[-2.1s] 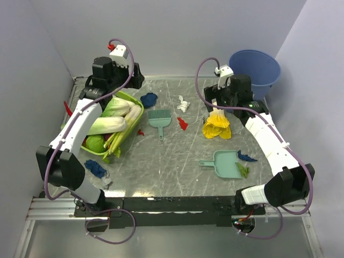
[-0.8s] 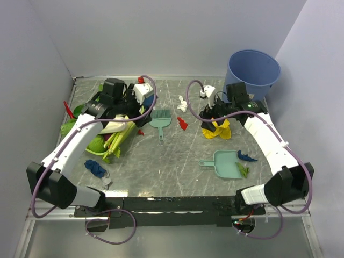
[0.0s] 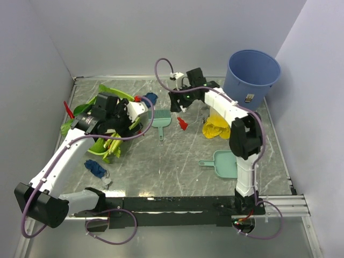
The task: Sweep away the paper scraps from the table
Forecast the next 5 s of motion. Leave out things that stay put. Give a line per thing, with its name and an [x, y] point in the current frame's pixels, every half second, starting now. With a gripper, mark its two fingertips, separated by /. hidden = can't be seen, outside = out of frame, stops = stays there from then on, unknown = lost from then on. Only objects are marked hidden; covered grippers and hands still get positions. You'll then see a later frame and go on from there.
teal hand brush: [160, 121] [160, 121] [159, 122] [159, 124] [161, 127] [163, 129] [163, 129] [163, 129] [166, 132] [167, 136] [168, 131]
robot's left gripper: [128, 118]/[136, 133] [121, 124]/[130, 140] [118, 124]/[128, 140] [120, 122]/[130, 137] [145, 124]/[154, 137] [149, 129]/[158, 139] [150, 130]/[158, 138] [152, 135]/[157, 140] [155, 138]/[156, 140] [153, 138]/[154, 140] [154, 134]/[155, 135]
robot's right gripper: [171, 111]/[179, 105] [166, 114]/[173, 112] [162, 114]/[168, 114] [163, 122]/[169, 122] [172, 123]/[179, 122] [185, 101]/[196, 96] [188, 109]/[199, 103] [188, 110]/[199, 103] [188, 110]/[199, 103] [189, 112]/[198, 102] [187, 140]/[186, 121]

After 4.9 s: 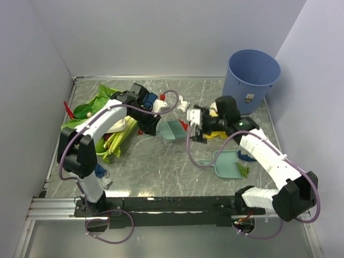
teal hand brush: [168, 131] [166, 131] [164, 128] [170, 117] [179, 114] [181, 118] [179, 117] [178, 115] [177, 115] [173, 116] [166, 119]
robot's left gripper: [154, 133]/[155, 134] [152, 131]/[153, 133] [154, 129]/[154, 130] [151, 120]/[154, 125] [153, 99]/[158, 109] [157, 99]/[161, 108] [161, 104]/[162, 110] [162, 108]/[163, 111] [164, 111]/[164, 111] [159, 111]/[160, 111] [154, 115]/[154, 115]
robot's right gripper: [189, 137]/[190, 118] [179, 141]/[174, 124] [170, 133]/[167, 121] [173, 124]/[173, 123] [181, 116]/[181, 115] [181, 120]/[181, 119] [181, 120]/[181, 120] [178, 117]/[178, 117] [178, 117]/[178, 116] [192, 130]/[197, 117] [211, 153]/[213, 142]

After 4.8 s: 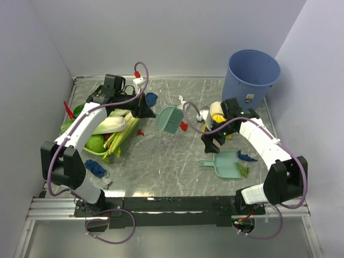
teal hand brush: [167, 118] [162, 121] [155, 124] [150, 121] [147, 116] [137, 113] [136, 108] [137, 106] [130, 102] [129, 97] [133, 95]
teal dustpan: [224, 164] [224, 164] [223, 162] [213, 157] [210, 155] [210, 155] [205, 156] [204, 156] [201, 151] [194, 147] [191, 146]
robot's left gripper: [155, 116]/[155, 116] [151, 118]/[152, 118] [146, 123]/[146, 123] [140, 119]/[140, 119] [139, 115]/[139, 115] [129, 111]/[129, 112] [126, 106]/[126, 107] [129, 106]/[129, 106] [122, 102]/[122, 102] [121, 95]/[122, 95] [124, 95]/[125, 96]
robot's right gripper: [205, 151]/[209, 138] [217, 152]/[217, 144] [218, 153]/[217, 149] [191, 154]/[188, 149] [193, 150]/[197, 141] [191, 156]/[197, 150] [184, 156]/[188, 150] [188, 157]/[194, 150] [186, 157]/[189, 154] [190, 159]/[190, 158] [197, 149]/[200, 135]

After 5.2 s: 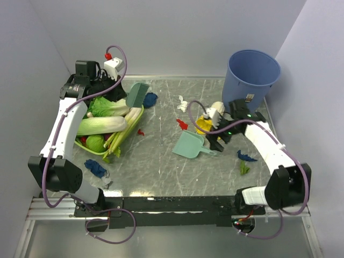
teal hand brush: [134, 95] [133, 94] [126, 95] [118, 96] [108, 123] [104, 152] [104, 164] [118, 163] [136, 157] [130, 157] [135, 171]
teal dustpan: [191, 146] [191, 146] [191, 146] [191, 146] [190, 147] [190, 147] [189, 146] [189, 145] [190, 147] [192, 160] [192, 170]
long dark blue paper scrap: [95, 168] [95, 168] [95, 168] [95, 168] [95, 168] [95, 168] [96, 169] [105, 171] [118, 171] stops
grey paper scrap: [106, 181] [106, 181] [106, 181] [106, 181] [106, 181] [106, 181] [106, 181] [121, 183] [144, 184] [145, 184] [148, 183]
robot's left gripper: [126, 95]/[127, 95] [126, 93]/[126, 93] [120, 94]/[120, 94] [112, 98]/[112, 98] [101, 126]/[102, 127] [97, 154]/[97, 154] [102, 165]/[102, 165] [110, 171]/[110, 171] [134, 150]/[134, 150] [123, 155]/[123, 155] [130, 170]/[130, 170]
robot's right gripper: [210, 149]/[216, 134] [215, 162]/[217, 148] [214, 161]/[215, 149] [210, 158]/[211, 149] [210, 155]/[210, 151] [210, 156]/[211, 152] [210, 155]/[211, 152] [209, 156]/[210, 152] [209, 156]/[210, 152] [216, 167]/[216, 163] [215, 172]/[214, 168]

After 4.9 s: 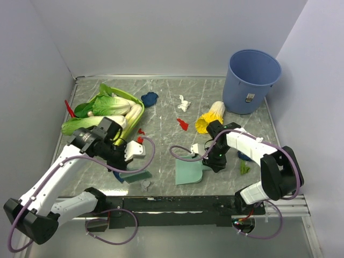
teal hand brush: [132, 173] [151, 161] [151, 156] [152, 160] [158, 162] [139, 161] [126, 165] [146, 151] [151, 150] [152, 149] [157, 136]
teal dustpan: [192, 170] [193, 171] [191, 172] [186, 171] [184, 169] [183, 166] [184, 167] [186, 167] [185, 167] [184, 166] [179, 163]
long dark blue paper scrap: [118, 171] [118, 171] [118, 171] [118, 171] [118, 171] [118, 171] [120, 169] [152, 164] [161, 163] [161, 163] [165, 162]
grey paper scrap: [145, 184] [160, 173] [165, 169] [167, 169] [175, 171] [174, 169] [176, 169] [178, 170] [178, 170] [179, 170] [181, 169]
robot's left gripper: [127, 169]/[127, 169] [151, 160]/[151, 160] [143, 155]/[143, 155] [150, 157]/[150, 157] [155, 157]/[155, 157] [131, 159]/[131, 159] [122, 166]/[122, 166] [152, 145]/[152, 146] [139, 154]/[139, 154] [158, 145]/[159, 146] [155, 129]/[155, 129]
robot's right gripper: [215, 172]/[214, 168] [216, 174]/[215, 170] [214, 173]/[214, 168] [212, 175]/[211, 170] [209, 175]/[209, 171] [208, 174]/[208, 170] [210, 174]/[210, 170] [211, 175]/[211, 171] [212, 175]/[212, 170] [205, 173]/[206, 169] [203, 173]/[203, 168]

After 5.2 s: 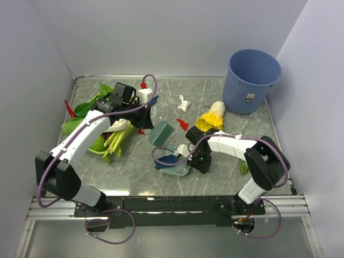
teal hand brush: [159, 132] [151, 136] [143, 152] [154, 151] [160, 144] [155, 127] [157, 103] [158, 92] [158, 107] [161, 121] [155, 114]
teal dustpan: [178, 162] [178, 163] [178, 163] [177, 163] [178, 161] [181, 160] [182, 159] [182, 158] stops
long dark blue paper scrap: [166, 161] [167, 162] [167, 162] [174, 160] [183, 156] [187, 156] [189, 154] [189, 153] stops
grey paper scrap: [181, 168] [181, 169] [181, 169] [181, 169] [183, 167] [185, 167] [186, 166] [185, 164] [186, 163] stops
round dark blue paper scrap: [149, 99] [149, 99] [149, 99] [149, 99] [149, 99] [149, 99] hidden [149, 100] [153, 112] [161, 135] [162, 138]
robot's left gripper: [153, 127]/[153, 127] [146, 130]/[146, 130] [139, 147]/[140, 147] [153, 145]/[153, 145] [158, 136]/[158, 136] [154, 126]/[154, 126] [156, 101]/[157, 102] [160, 87]/[160, 87] [159, 103]/[160, 103] [160, 121]/[160, 121] [150, 112]/[150, 112]
robot's right gripper: [203, 173]/[204, 169] [203, 175]/[204, 163] [199, 174]/[200, 167] [197, 169]/[198, 165] [198, 170]/[199, 165] [203, 167]/[204, 162] [203, 167]/[204, 163] [203, 166]/[204, 162] [203, 166]/[204, 162] stops

